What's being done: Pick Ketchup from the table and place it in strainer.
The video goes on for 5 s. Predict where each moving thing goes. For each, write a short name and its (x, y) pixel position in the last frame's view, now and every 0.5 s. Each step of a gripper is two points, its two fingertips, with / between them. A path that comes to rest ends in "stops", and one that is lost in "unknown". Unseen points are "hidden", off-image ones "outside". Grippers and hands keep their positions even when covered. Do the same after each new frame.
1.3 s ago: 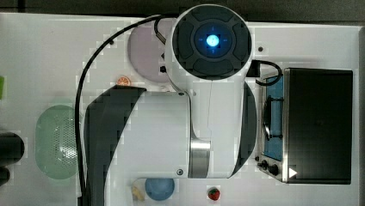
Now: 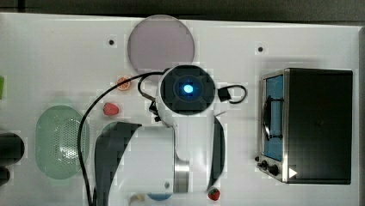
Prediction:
red ketchup bottle: hidden hidden (173, 118) (173, 117) (174, 116) (174, 114) (150, 110) (112, 109) (52, 138) (51, 138) (68, 141)
gripper: (195, 128)/(165, 115) (191, 124)/(161, 124) (190, 122)/(163, 124) (189, 126)/(165, 128) (186, 128)/(165, 130) (183, 128)/(166, 130) (178, 124)/(157, 128) (115, 125)/(90, 127) (54, 154)/(30, 156) (51, 155)/(26, 156) (68, 155)/(40, 152)

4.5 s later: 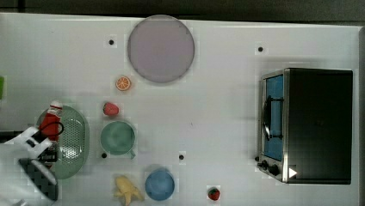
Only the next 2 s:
red ketchup bottle: (50, 138) (68, 141) stops
gripper: (50, 155)/(26, 156) (68, 155)/(40, 152) (70, 134)/(39, 130) (116, 117)/(85, 103) (203, 131)/(177, 102)

